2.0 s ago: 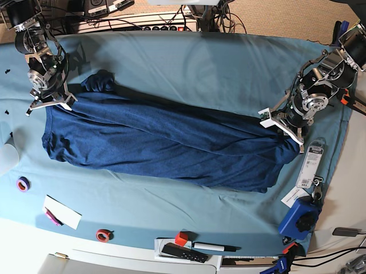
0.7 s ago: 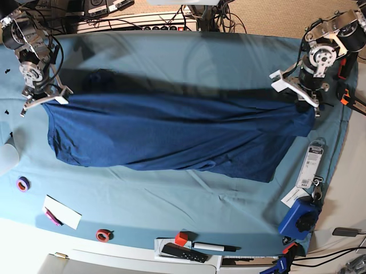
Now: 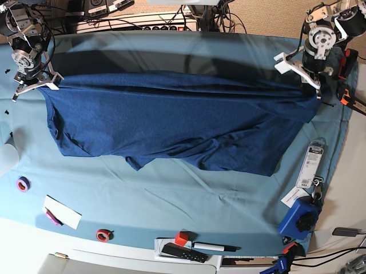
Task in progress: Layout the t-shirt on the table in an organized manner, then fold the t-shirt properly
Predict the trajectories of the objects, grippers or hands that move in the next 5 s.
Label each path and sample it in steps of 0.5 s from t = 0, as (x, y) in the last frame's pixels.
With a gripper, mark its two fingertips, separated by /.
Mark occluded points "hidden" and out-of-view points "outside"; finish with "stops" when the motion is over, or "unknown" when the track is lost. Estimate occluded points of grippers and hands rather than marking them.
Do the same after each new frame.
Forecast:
dark blue t-shirt: (177, 119) (177, 114) (177, 108) (177, 103) stops
robot's left gripper: (305, 97)/(305, 95) (308, 79)/(308, 77) (308, 81)/(308, 79) (310, 86)/(308, 74) (324, 94)/(323, 84) (350, 146)/(343, 136) (260, 200)/(247, 189) (195, 192)/(185, 188) (171, 172)/(161, 168) (164, 166)/(154, 162) (161, 164)/(151, 159)
robot's right gripper: (28, 81)/(27, 82) (30, 70)/(29, 71) (31, 63)/(30, 65) (27, 61)/(21, 72) (10, 75)/(3, 85) outside (77, 120)/(65, 124) (105, 106)/(95, 112) (109, 97)/(100, 103) stops

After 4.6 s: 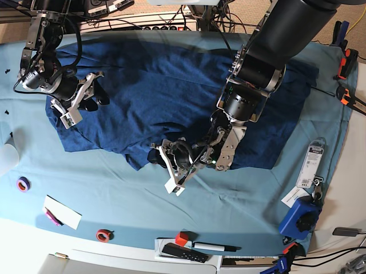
dark blue t-shirt: (177, 103) (177, 103) (177, 103) (177, 103) (177, 103) (177, 103) (177, 103) (177, 104) (176, 105) (175, 108) (175, 110)
robot's left gripper: (162, 165)/(152, 161) (160, 163)/(150, 158) (154, 158)/(153, 158) (151, 172)/(150, 172) (154, 177)/(149, 174) (170, 177)/(161, 173) (160, 168)/(152, 164) (152, 176)/(152, 175) (144, 207)/(144, 207) outside outside

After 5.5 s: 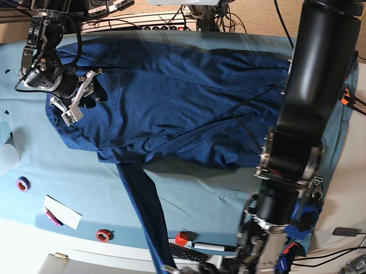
dark blue t-shirt: (176, 111) (178, 112) (179, 112) (180, 112) (180, 112) (180, 112) (181, 111) (184, 110) (184, 110) (181, 107) (180, 106)
robot's left gripper: outside outside outside outside outside outside outside (323, 246)/(323, 246) (319, 233)/(319, 233) (291, 191)/(290, 191) (224, 164)/(224, 163)
robot's right gripper: (107, 93)/(97, 99) (107, 93)/(97, 99) (107, 99)/(97, 105) (84, 146)/(67, 150) (94, 147)/(81, 148) (88, 158)/(87, 158) (86, 163)/(85, 163) (83, 159)/(83, 159) (91, 126)/(88, 127) (85, 119)/(82, 120) (86, 119)/(82, 120)

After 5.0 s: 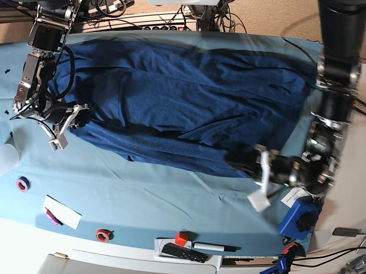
robot's left gripper: (224, 164)/(224, 163) (232, 180)/(223, 169) (296, 211)/(285, 204) (321, 214)/(310, 208) (321, 214)/(310, 208) (321, 214)/(310, 208) (305, 185)/(293, 179) (282, 173)/(269, 175) (261, 174)/(250, 176) (248, 182)/(241, 183) (251, 188)/(250, 188)
robot's right gripper: (86, 119)/(82, 120) (86, 118)/(83, 119) (89, 142)/(75, 145) (96, 142)/(87, 139) (100, 162)/(90, 159) (116, 150)/(106, 149) (110, 144)/(109, 144) (110, 144)/(109, 144) (110, 143)/(109, 143) (110, 144)/(109, 144) (102, 147)/(102, 147)

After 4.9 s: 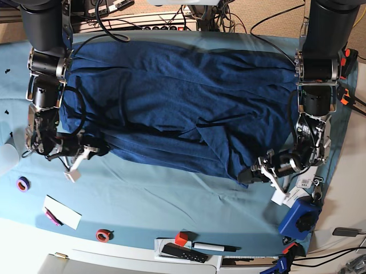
dark blue t-shirt: (180, 107) (180, 106) (180, 104) (180, 104) (179, 105) (179, 106) (179, 103) (178, 100) stops
robot's left gripper: (244, 186)/(243, 186) (258, 176)/(257, 176) (259, 165)/(259, 165) (276, 172)/(265, 172) (252, 171)/(245, 170) (264, 177)/(263, 177) (269, 157)/(268, 157) (268, 150)/(267, 150) (257, 152)/(257, 152) stops
robot's right gripper: (107, 146)/(107, 146) (102, 153)/(102, 153) (105, 138)/(104, 138) (105, 138)/(104, 138) (105, 138)/(104, 138) (104, 143)/(103, 143) (101, 116)/(100, 116) (94, 115)/(94, 115) (94, 118)/(94, 118) (97, 107)/(96, 107) (113, 141)/(103, 145)

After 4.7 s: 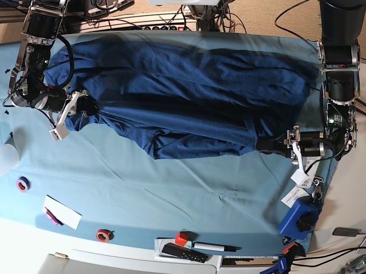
dark blue t-shirt: (178, 98) (178, 98) (178, 98) (178, 97) (178, 95) (178, 90) (178, 88) stops
robot's left gripper: (260, 153)/(259, 153) (259, 152)/(259, 152) (259, 152)/(259, 152) (259, 152)/(259, 152) (259, 153)/(259, 153) (268, 143)/(268, 143) (271, 137)/(270, 137) (271, 139)/(270, 138) (273, 139)/(269, 137) (281, 157)/(273, 154) (291, 155)/(283, 152)
robot's right gripper: (98, 108)/(97, 108) (132, 154)/(121, 158) (154, 152)/(144, 153) (159, 150)/(158, 150) (160, 134)/(160, 134) (144, 108)/(144, 108) (149, 108)/(148, 108) (151, 86)/(150, 87) (139, 84)/(138, 84) (140, 99)/(131, 106) (153, 122)/(144, 129)

